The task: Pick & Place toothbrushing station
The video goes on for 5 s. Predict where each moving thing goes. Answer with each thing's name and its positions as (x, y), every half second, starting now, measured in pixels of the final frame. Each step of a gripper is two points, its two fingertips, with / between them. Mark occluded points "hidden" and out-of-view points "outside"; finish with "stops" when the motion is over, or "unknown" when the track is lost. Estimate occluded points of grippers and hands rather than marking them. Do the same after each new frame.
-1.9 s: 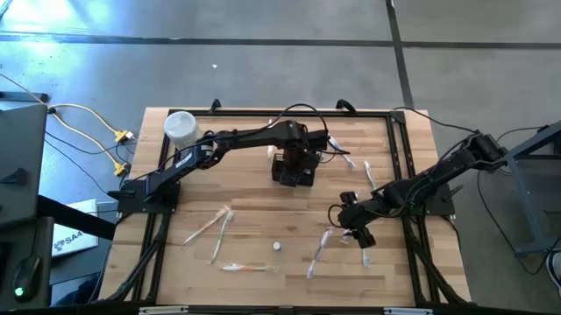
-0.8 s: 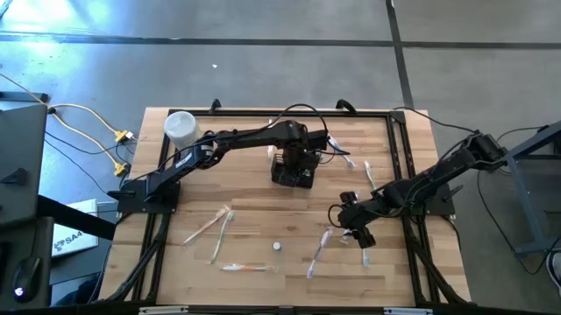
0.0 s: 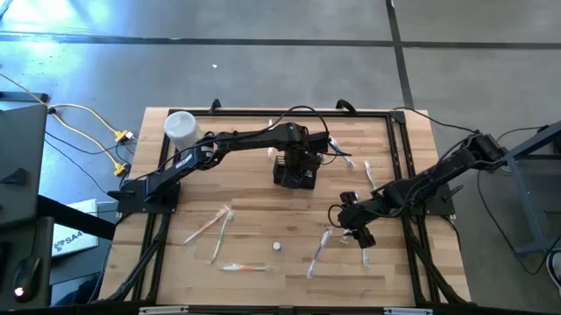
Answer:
robot's right gripper: (344, 235)/(339, 222) (344, 235)/(339, 222) (344, 235)/(339, 222) (344, 235)/(339, 222) (344, 235)/(339, 222) (344, 235)/(339, 222) (344, 235)/(339, 222) (344, 234)/(339, 222) (333, 214)/(330, 200) (320, 194)/(319, 180) (316, 188)/(315, 177)

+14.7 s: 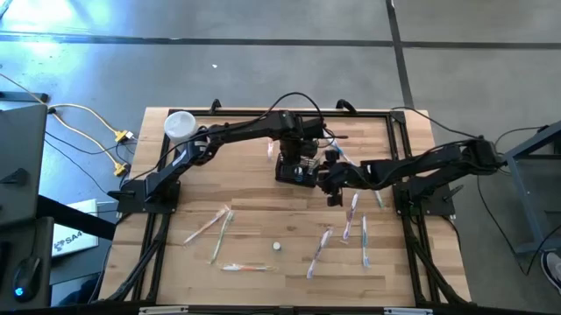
wrapped orange toothbrush: (207, 226) (207, 226) (207, 226) (207, 226) (207, 226) (207, 226) (207, 226) (206, 225) (206, 225) (217, 207) (227, 192)
robot's left gripper: (294, 161)/(294, 162) (291, 153)/(291, 153) (272, 172)/(272, 173) (230, 191)/(230, 193) (211, 193)/(212, 203) (206, 200)/(209, 211) (208, 213)/(211, 223) (204, 214)/(208, 223) (205, 214)/(208, 219) (214, 202)/(214, 202) (233, 180)/(233, 180)
robot's right gripper: (314, 181)/(314, 171) (317, 188)/(316, 177) (332, 223)/(328, 211) (336, 235)/(331, 223) (330, 236)/(326, 224) (327, 239)/(323, 227) (327, 241)/(323, 229) (328, 245)/(323, 233) (327, 247)/(322, 235) (328, 251)/(323, 240) (328, 254)/(324, 241)

